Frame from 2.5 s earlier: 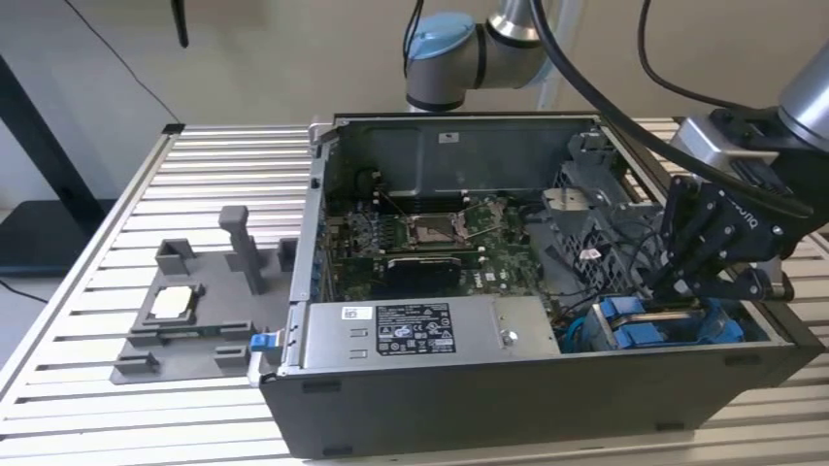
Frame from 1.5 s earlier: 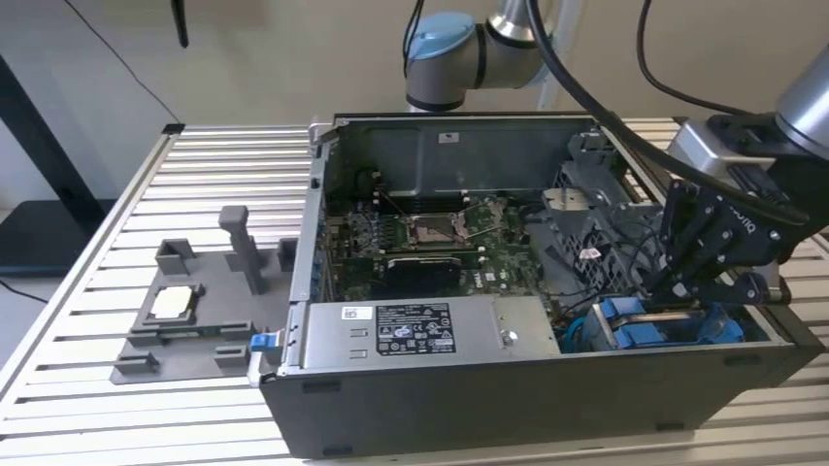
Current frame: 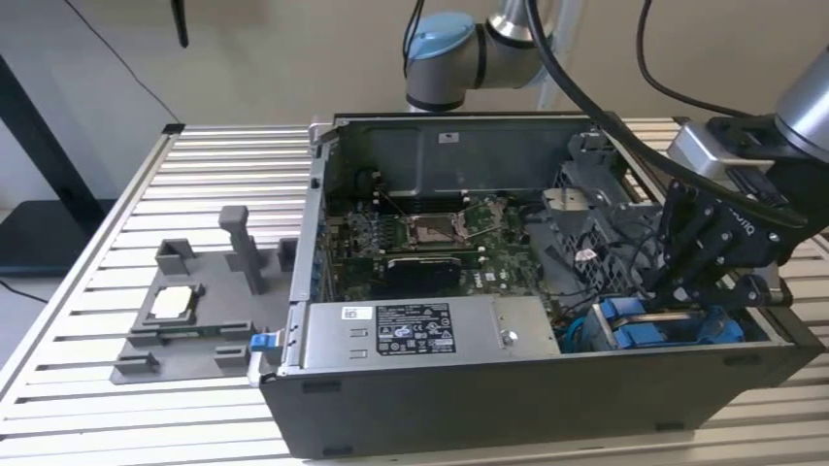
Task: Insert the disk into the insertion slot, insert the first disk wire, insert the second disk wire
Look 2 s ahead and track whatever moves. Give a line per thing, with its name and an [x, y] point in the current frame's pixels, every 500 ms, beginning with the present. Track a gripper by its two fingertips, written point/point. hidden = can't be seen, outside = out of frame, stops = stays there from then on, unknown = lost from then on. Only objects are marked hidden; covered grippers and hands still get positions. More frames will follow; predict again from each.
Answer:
gripper: [653, 292]/[657, 299] [656, 284]/[663, 296] [661, 276]/[668, 288] [665, 269]/[673, 282] [667, 267]/[675, 280]

